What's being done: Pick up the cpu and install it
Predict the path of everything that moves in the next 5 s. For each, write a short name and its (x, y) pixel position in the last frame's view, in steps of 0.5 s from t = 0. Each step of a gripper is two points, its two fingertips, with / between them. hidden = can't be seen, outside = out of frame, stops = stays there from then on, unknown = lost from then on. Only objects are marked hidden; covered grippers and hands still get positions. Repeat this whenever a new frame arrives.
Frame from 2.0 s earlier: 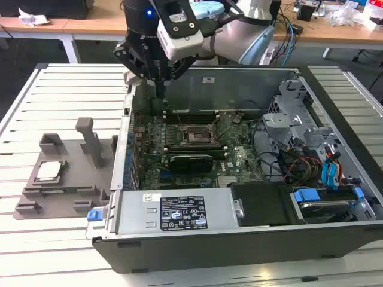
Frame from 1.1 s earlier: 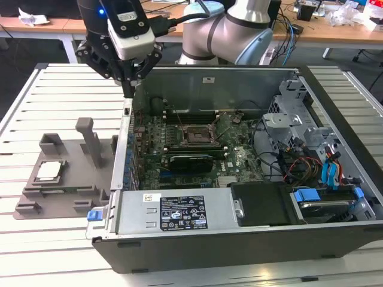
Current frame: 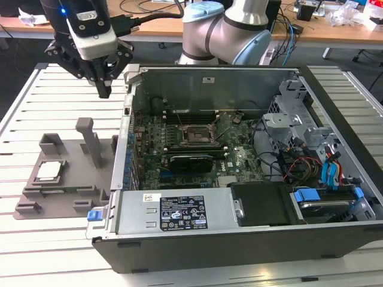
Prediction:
gripper: (108, 97)/(108, 97) (100, 97)/(100, 97) (90, 97)/(90, 97) (81, 97)/(81, 97) (71, 97)/(70, 97) (62, 98)/(61, 97) (55, 98)/(55, 98) (47, 98)/(47, 98) (37, 98)/(37, 98) (29, 98)/(29, 98) (20, 98)/(20, 98)

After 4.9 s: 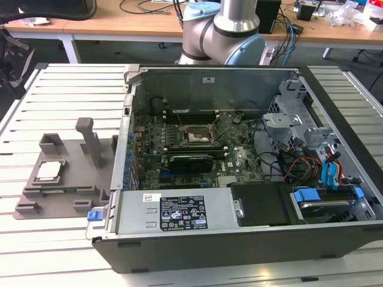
gripper: (23, 98)/(22, 98) (16, 98)/(16, 98) (11, 98)/(10, 98) (3, 99)/(3, 99) (3, 99)/(3, 99) (3, 100)/(3, 100) (3, 100)/(3, 100) (13, 99)/outside (17, 99)/outside (19, 101)/outside (20, 104)/outside

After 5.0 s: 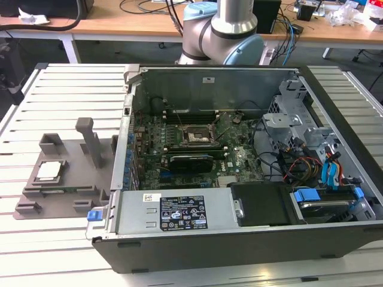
gripper: (20, 104)/outside (21, 105)/outside (22, 107)/outside (23, 108)/outside (23, 109)/outside (24, 111)/outside (25, 112)/outside (26, 113)/outside (27, 114)/outside (28, 116)/(0, 115) (29, 117)/(1, 117)

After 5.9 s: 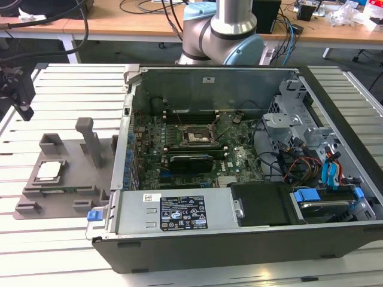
gripper: (30, 120)/(3, 119) (31, 121)/(4, 121) (32, 123)/(5, 122) (33, 124)/(6, 123) (33, 125)/(7, 124) (34, 126)/(7, 125) (35, 127)/(9, 127) (36, 128)/(9, 128) (36, 130)/(10, 129) (37, 131)/(12, 131) (38, 132)/(13, 132)

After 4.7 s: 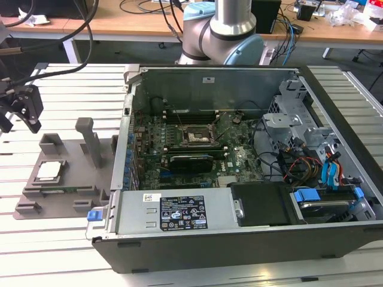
gripper: (38, 131)/(12, 131) (39, 133)/(13, 133) (40, 135)/(14, 134) (40, 137)/(14, 137) (38, 141)/(12, 141) (38, 141)/(12, 141) (40, 144)/(15, 144) (41, 144)/(15, 145) stops

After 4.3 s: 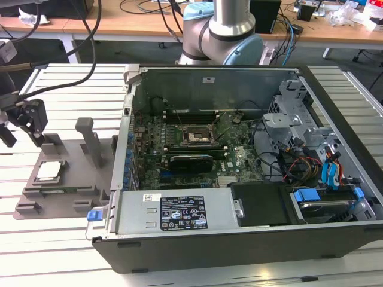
gripper: (41, 145)/(16, 146) (42, 146)/(16, 146) (42, 147)/(17, 147) (43, 148)/(18, 148) (43, 148)/(18, 149) (44, 149)/(19, 149) (45, 150)/(20, 150) (45, 151)/(20, 151) stops

